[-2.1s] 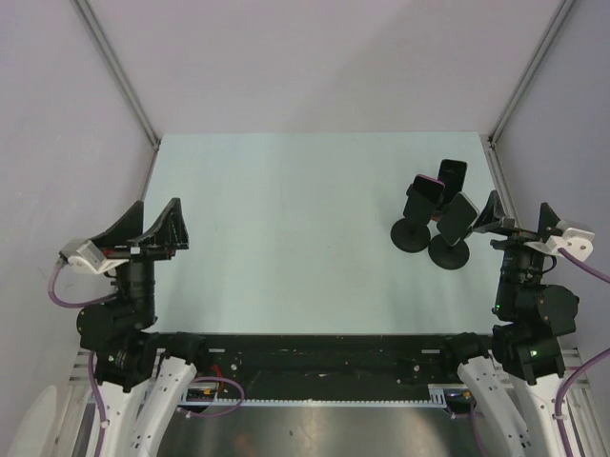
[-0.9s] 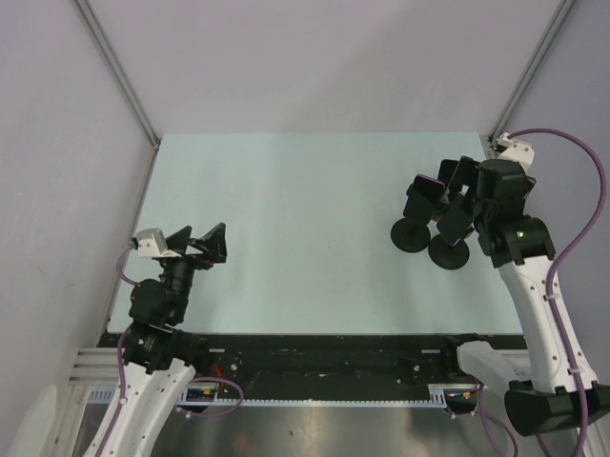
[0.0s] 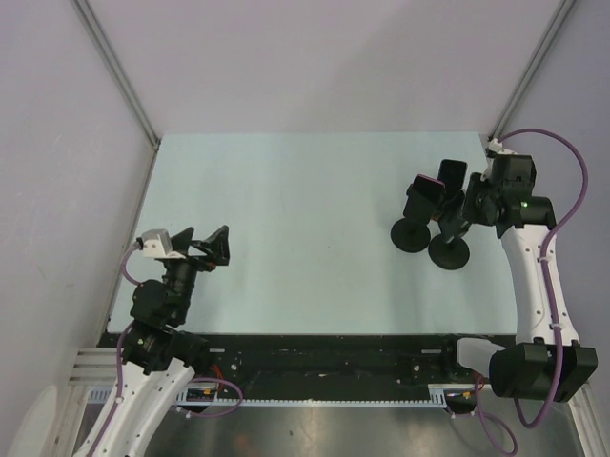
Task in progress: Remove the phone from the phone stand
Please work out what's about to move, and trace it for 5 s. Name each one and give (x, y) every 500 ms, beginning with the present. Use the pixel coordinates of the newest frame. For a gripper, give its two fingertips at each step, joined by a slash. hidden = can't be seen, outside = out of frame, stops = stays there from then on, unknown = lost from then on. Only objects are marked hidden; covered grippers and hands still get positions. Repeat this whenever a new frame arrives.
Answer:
black phone with silver edge: (455, 217) (451, 242) (382, 247) (323, 250) (300, 252) (298, 255) (297, 255) (300, 253) (306, 251) stops
black round-base phone stand: (451, 242) (441, 266) (377, 268) (325, 265) (305, 264) stops
robot's left gripper: (193, 227)/(225, 225) (204, 228)/(236, 228) (210, 229)/(241, 229) (225, 230)/(254, 240) (264, 237)/(286, 255) (265, 239)/(288, 256) (266, 238)/(289, 255) (252, 231)/(278, 248) (258, 236)/(282, 252) (264, 241)/(287, 257) (264, 242)/(286, 259)
robot's right gripper: (462, 212)/(470, 214) (460, 236)/(463, 236) (392, 245)/(395, 244) (325, 243)/(327, 241) (305, 247)/(306, 244) (293, 253)/(302, 230) (300, 248)/(322, 222) (304, 270)/(330, 248) (321, 248)/(349, 228) (317, 246)/(345, 222) (295, 241)/(326, 220)

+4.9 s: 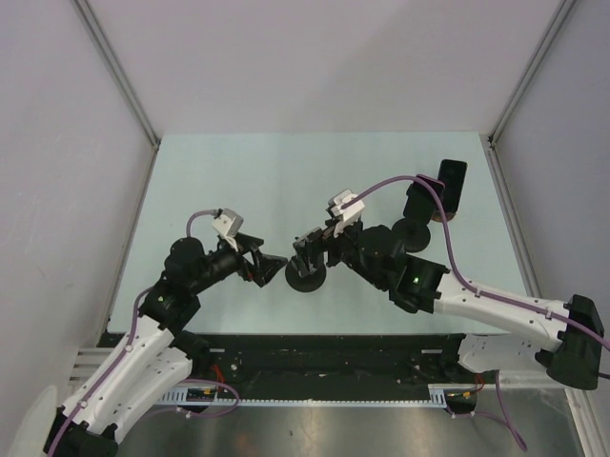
robot's left gripper: (264, 241)/(286, 258) (264, 245)/(286, 262) (270, 250)/(291, 267) (281, 257)/(302, 275) (293, 251)/(304, 260) (299, 257)/(299, 258) (292, 255)/(301, 264) (287, 255)/(306, 270) (298, 267)/(298, 267) (288, 257)/(308, 276) (297, 260)/(315, 279)
robot's right gripper: (295, 243)/(325, 222) (289, 244)/(320, 225) (292, 244)/(317, 230) (293, 244)/(318, 230) (294, 245)/(319, 231) (295, 246)/(319, 231) (294, 248)/(316, 231) (296, 248)/(319, 232) (299, 245)/(322, 229) stops

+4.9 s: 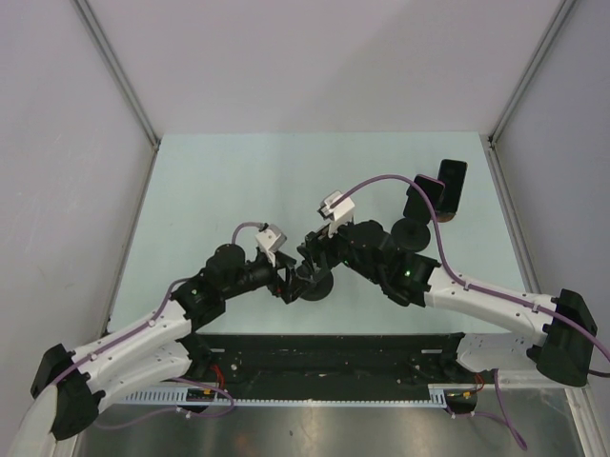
black phone with silver edge: (316, 260) (315, 258) (313, 257) (311, 258) (310, 260) (307, 260) (309, 233) (317, 224) (322, 219) (321, 211) (274, 172)
robot's left gripper: (297, 261)/(315, 281) (310, 264)/(312, 266) (306, 262)/(310, 266) (301, 262)/(305, 265) (299, 261)/(307, 270) (289, 254)/(306, 272) (277, 227)/(298, 251) (293, 216)/(317, 241) (305, 218)/(318, 231) (319, 227)/(319, 227) (272, 193)/(272, 193)
robot's right gripper: (300, 246)/(323, 229) (300, 244)/(323, 228) (299, 244)/(321, 226) (299, 246)/(318, 227) (298, 251)/(314, 231) (292, 259)/(306, 237) (294, 219)/(315, 201) (313, 200)/(337, 194) (320, 193)/(343, 190) (325, 188)/(347, 187) (351, 181)/(382, 179)

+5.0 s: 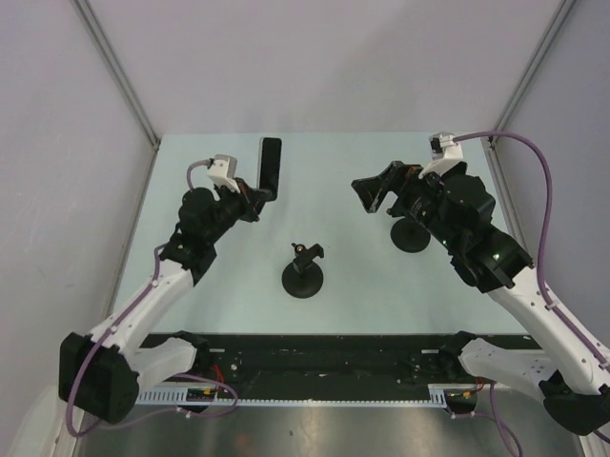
black phone with silver edge: (270, 169) (260, 170) (259, 172) (256, 173) stops
black round-base phone stand: (303, 271) (303, 271) (303, 271) (303, 271) (303, 271) (303, 271) (303, 271) (303, 271) (301, 269) (280, 258) (187, 236)
robot's left gripper: (267, 191)/(268, 191) (261, 183)/(261, 182) (262, 183)/(262, 183) (250, 187)/(257, 175) (230, 197)/(246, 180) (248, 202)/(274, 196) (273, 229)/(303, 233) (275, 254)/(306, 261) (279, 258)/(286, 259) (258, 243)/(260, 244) (157, 233)/(159, 232)
robot's right gripper: (355, 181)/(387, 179) (372, 196)/(406, 193) (374, 205)/(408, 202) (373, 210)/(407, 207) (373, 212)/(407, 210) (371, 213)/(405, 210) (360, 211)/(393, 207) (355, 208)/(387, 206) stops

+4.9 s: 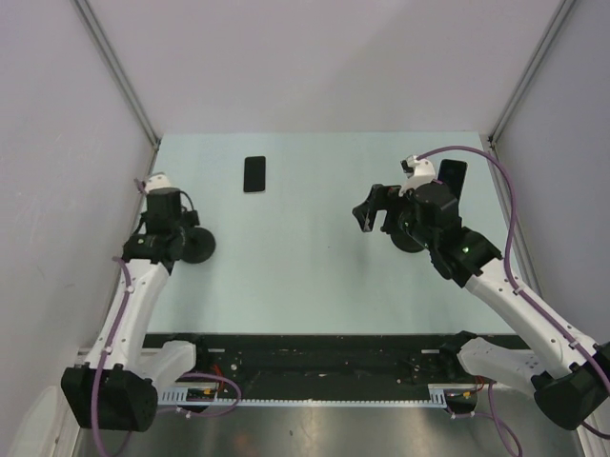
black round-base phone stand: (192, 235) (146, 246) stops
phone with pink edge: (423, 199) hidden hidden (423, 199) (423, 199) (423, 199) hidden (383, 208) (339, 239) (331, 243) (329, 244)
black round-base phone stand: (413, 224) (413, 224) (413, 224) (413, 224) (413, 224) (413, 224) (408, 224) (376, 231) (336, 260) (329, 263) (326, 263)
robot's left gripper: (171, 231)/(174, 230) (124, 246)/(126, 244) (109, 246)/(138, 222) (109, 196)/(149, 178) (206, 209)/(238, 213) (238, 244)/(265, 251) (245, 242)/(272, 252) (266, 241)/(291, 255) (298, 240)/(321, 259) (309, 239)/(328, 254) (318, 243)/(321, 246)
robot's right gripper: (355, 209)/(387, 206) (356, 210)/(387, 205) (362, 206)/(393, 202) (401, 187)/(438, 189) (417, 176)/(455, 185) (414, 175)/(450, 185) (416, 178)/(443, 185) (368, 190)/(397, 187) (322, 225)/(347, 212) (314, 230)/(339, 216) (313, 230)/(337, 217)

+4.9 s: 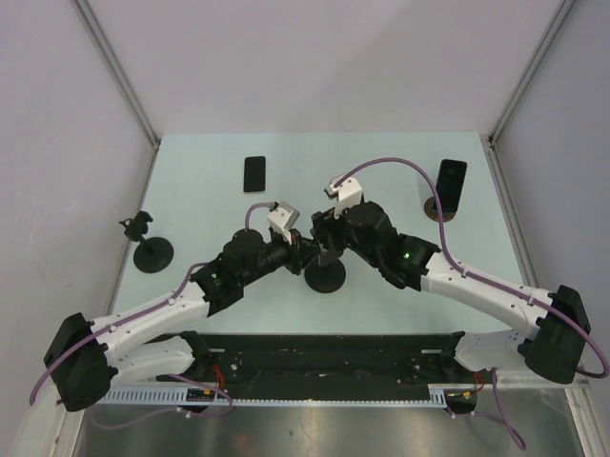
phone with pink edge: (329, 244) (330, 247) (329, 250) (326, 254) (337, 234) (339, 221) (338, 218) (339, 214) (324, 191) (291, 177) (273, 169)
robot's left gripper: (318, 243)/(321, 245) (318, 247)/(322, 250) (316, 247)/(319, 250) (311, 244)/(323, 254) (289, 222)/(312, 243) (304, 213)/(326, 245) (322, 209)/(342, 235) (333, 221)/(333, 221) (321, 213)/(321, 213) (273, 184)/(273, 184) (271, 184)/(271, 184)
robot's right gripper: (313, 230)/(337, 217) (312, 234)/(336, 219) (317, 242)/(336, 224) (315, 246)/(330, 228) (334, 216)/(351, 200) (339, 198)/(358, 185) (340, 194)/(359, 184) (339, 192)/(359, 184) (340, 189)/(366, 179) (364, 192)/(394, 179) (378, 206)/(410, 194)

